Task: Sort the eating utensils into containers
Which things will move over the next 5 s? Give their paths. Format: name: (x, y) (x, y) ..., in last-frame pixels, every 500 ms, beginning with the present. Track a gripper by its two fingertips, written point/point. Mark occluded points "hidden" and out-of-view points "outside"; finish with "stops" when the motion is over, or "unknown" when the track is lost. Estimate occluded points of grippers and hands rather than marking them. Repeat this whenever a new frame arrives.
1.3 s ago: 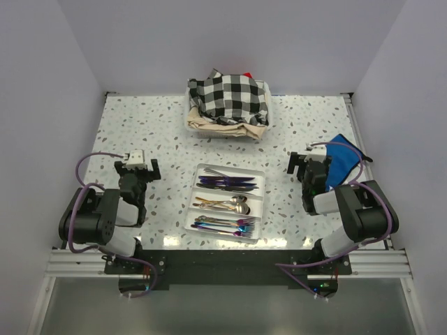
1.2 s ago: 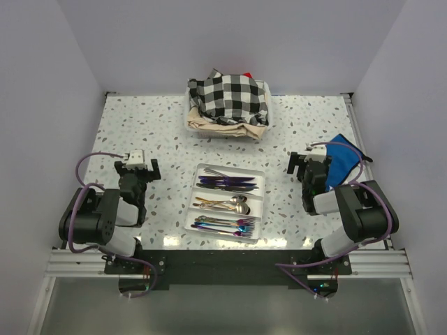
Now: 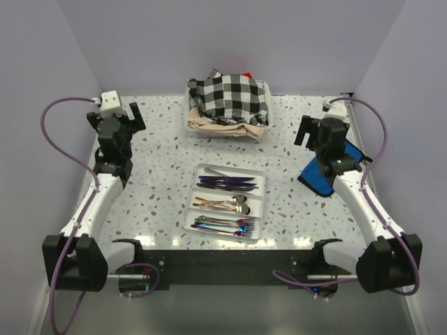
left gripper: (91, 114)/(133, 104) (98, 118)/(120, 114) (119, 133)/(124, 132) (150, 148)/(153, 150) (179, 172)/(179, 174) (199, 185)/(196, 188) (203, 182)/(197, 187) (201, 184)/(200, 186) (203, 185)/(203, 186) stops
right gripper: (306, 117)/(346, 124) (322, 133)/(343, 136) (331, 141)/(340, 141) (329, 140)/(337, 141) (296, 173)/(298, 174) (267, 193)/(272, 197) (263, 190)/(271, 196) (265, 193)/(265, 194) (262, 192)/(263, 193) (264, 188)/(264, 189) (265, 186)/(265, 188)

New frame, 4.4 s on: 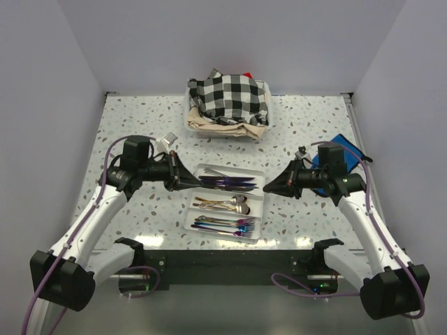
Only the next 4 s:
left gripper: (203, 184)/(202, 185) (205, 186)/(204, 187) (205, 184)/(204, 186) (205, 183)/(205, 184) (205, 179)/(204, 180) (206, 177)/(205, 178) (206, 176)/(206, 177) (206, 169)/(206, 181) (207, 165)/(206, 188)
right gripper: (263, 188)/(264, 190) (265, 186)/(265, 188) (264, 186)/(265, 187) (263, 186)/(264, 187) (263, 184)/(264, 186) (262, 183)/(263, 185) (262, 183)/(262, 184) (259, 178)/(264, 188) (256, 174)/(265, 193)

